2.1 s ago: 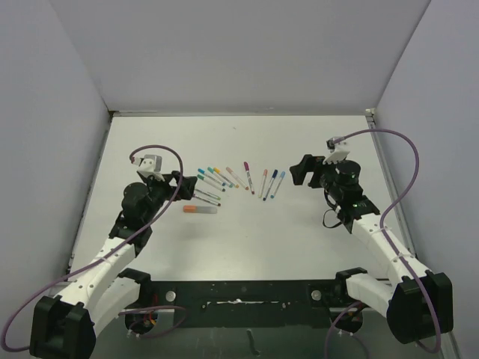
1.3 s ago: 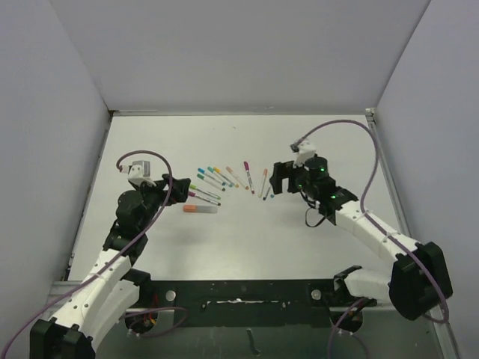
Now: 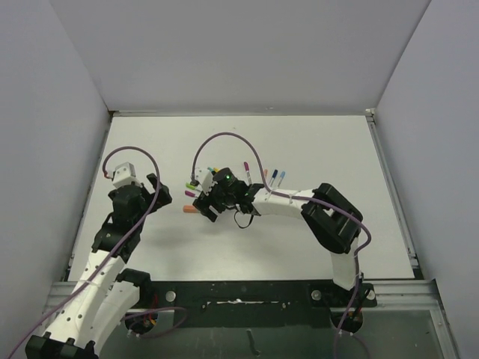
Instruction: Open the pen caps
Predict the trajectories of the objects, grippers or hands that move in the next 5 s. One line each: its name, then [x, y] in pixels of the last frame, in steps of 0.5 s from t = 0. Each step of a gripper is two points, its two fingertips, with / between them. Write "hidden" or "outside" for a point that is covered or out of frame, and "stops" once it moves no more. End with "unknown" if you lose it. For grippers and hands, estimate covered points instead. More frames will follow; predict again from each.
orange highlighter with translucent body: [204, 209] [204, 209] [204, 209] [204, 209] [204, 209] hidden hidden hidden [237, 198] [233, 199] [231, 202]
orange highlighter cap: [189, 209] [189, 209] [189, 209] [189, 209] [189, 209] [189, 209] [194, 208] [207, 206] [227, 191] [223, 192] [220, 195]
robot's left gripper: [141, 198]/[166, 187] [138, 199]/[163, 188] [136, 200]/[161, 189] [135, 200]/[160, 188] [135, 200]/[160, 188] [135, 200]/[160, 188] [135, 200]/[160, 188] [155, 194]/[178, 186] [187, 197]/[199, 191] [204, 193]/[214, 189] [211, 193]/[219, 189]
robot's right gripper: [202, 214]/[212, 194] [198, 214]/[208, 195] [195, 217]/[202, 199] [196, 222]/[203, 206] [197, 220]/[202, 208] [196, 217]/[199, 208] [197, 215]/[199, 209] [215, 213]/[218, 208] [232, 199]/[236, 195] [227, 201]/[232, 197] [222, 203]/[227, 198]

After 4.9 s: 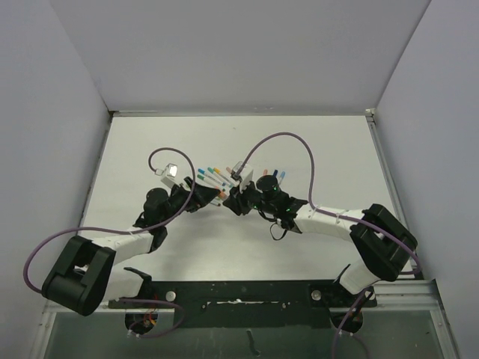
orange highlighter with translucent body: [231, 202] [228, 204] [228, 204] [228, 204] [227, 205] [226, 205] [228, 205] [243, 205] hidden hidden hidden
orange highlighter cap: [221, 194] [217, 196] [216, 196] [216, 196] [216, 196] [216, 196] [211, 192] [192, 172] [177, 156] [178, 157] [184, 163]
robot's left gripper: [210, 194]/[219, 190] [214, 190]/[220, 187] [216, 189]/[220, 187] [218, 188]/[220, 187] [218, 189]/[220, 188] [218, 189]/[220, 188] [216, 187]/[218, 187] [185, 156]/[188, 154] [172, 146]/[174, 144] [177, 159]/[180, 156] [179, 163]/[182, 161]
robot's right gripper: [224, 202]/[228, 198] [220, 203]/[224, 198] [219, 203]/[223, 198] [219, 203]/[223, 198] [217, 207]/[227, 194] [217, 208]/[223, 200] [217, 205]/[221, 200] [234, 218]/[239, 213] [272, 179]/[278, 177] [297, 176]/[304, 175] [302, 182]/[308, 182]

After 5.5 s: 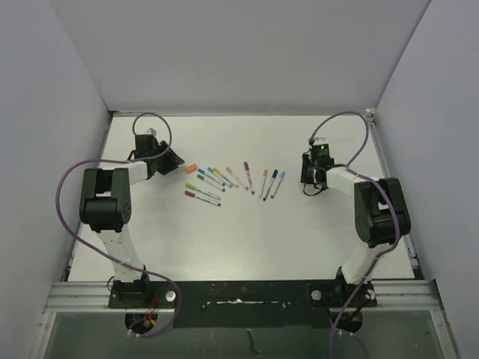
robot's left gripper: [177, 165]/[182, 161] [172, 163]/[178, 158] [184, 171]/[191, 166] [184, 178]/[194, 173] [181, 185]/[196, 178] stops
robot's right gripper: [304, 179]/[310, 179] [302, 180]/[309, 180] [298, 188]/[305, 188] [305, 189]/[312, 189] [304, 175]/[311, 175] [298, 164]/[304, 164] [293, 161]/[306, 162] [291, 159]/[307, 159] [268, 177]/[288, 176] [275, 186]/[294, 187] [274, 187]/[292, 188]

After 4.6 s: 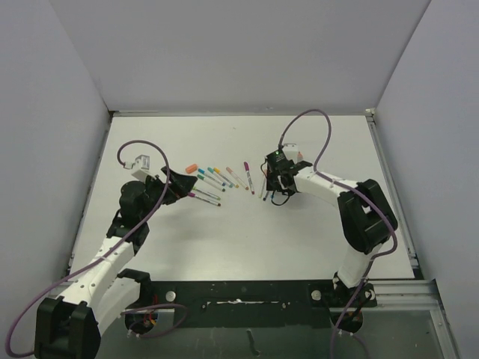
white pen with light blue end: [278, 185] [278, 185] [278, 185] [280, 186] [285, 186] [276, 185] [254, 187] [238, 191] [234, 194] [232, 194] [230, 194]
light blue pen cap: hidden hidden hidden hidden hidden [263, 172] [246, 177] [229, 183] [224, 186] stops
robot's left gripper: [179, 184]/[196, 177] [179, 184]/[196, 177] [179, 184]/[196, 177] [179, 184]/[196, 177] [181, 185]/[197, 178] [194, 186]/[208, 179] [212, 192]/[224, 186] [218, 191]/[228, 186] [219, 188]/[225, 185] [222, 186]/[223, 185] [222, 184]/[223, 184]
robot's right gripper: [275, 187]/[293, 188] [274, 186]/[291, 187] [273, 188]/[288, 189] [280, 187]/[288, 188] [283, 186]/[287, 186] [277, 185]/[280, 185] [250, 192]/[253, 191] [234, 197]/[236, 195] [227, 203]/[230, 200] [227, 204]/[229, 201] [220, 202]/[227, 194]

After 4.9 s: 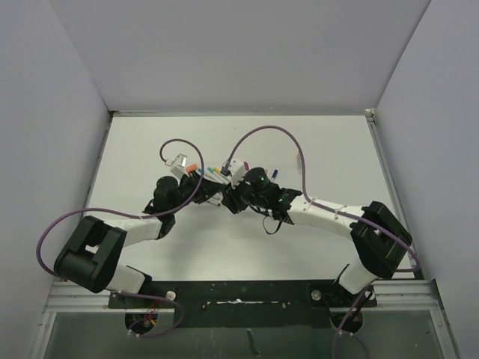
white pen with light blue end: [230, 194] hidden hidden hidden hidden [293, 163] stops
light blue pen cap: [220, 186] hidden hidden hidden hidden [180, 156] hidden hidden [183, 173] stops
robot's left gripper: [222, 185]/[223, 185] [222, 184]/[224, 183] [222, 184]/[223, 183] [213, 163]/[215, 162] [185, 146]/[187, 145] [179, 158]/[180, 157] [180, 166]/[182, 165] [181, 168]/[183, 167] [178, 172]/[183, 168] [168, 166]/[174, 162] [165, 174]/[171, 169]
robot's right gripper: [222, 202]/[229, 195] [221, 202]/[226, 196] [222, 200]/[224, 197] [232, 197]/[235, 194] [270, 179]/[273, 177] [288, 165]/[292, 165] [287, 164]/[291, 164] [286, 165]/[289, 165] [286, 167]/[290, 166] [288, 164]/[291, 164] [288, 163]/[292, 162]

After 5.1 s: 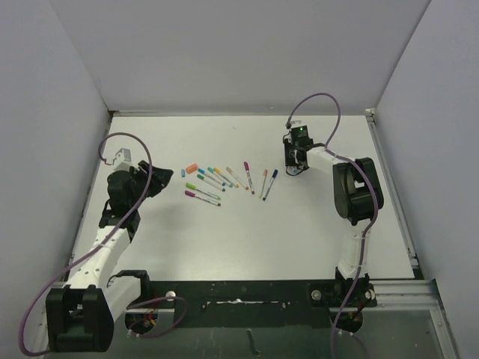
white pen with dark blue cap: [270, 185] [270, 185] [270, 185] [270, 185] [270, 185] [271, 185] [274, 185] [271, 186] [250, 188] [243, 192] [237, 195]
robot's left gripper: [165, 175]/[171, 171] [168, 181]/[174, 176] [167, 187]/[182, 175] [168, 187]/[183, 177] [168, 188]/[182, 177] [168, 188]/[182, 177] [171, 188]/[184, 177] [191, 191]/[204, 182] [211, 180]/[224, 174] [220, 186]/[233, 181] [224, 184]/[232, 181]
robot's right gripper: [288, 162]/[293, 162] [286, 162]/[296, 161] [273, 162]/[287, 160] [268, 180]/[283, 179] [267, 185]/[281, 185] [269, 185]/[278, 185] [273, 184]/[276, 184] [268, 181]/[272, 180] [245, 190]/[248, 188] [235, 197]/[237, 195] [231, 196]/[234, 194]

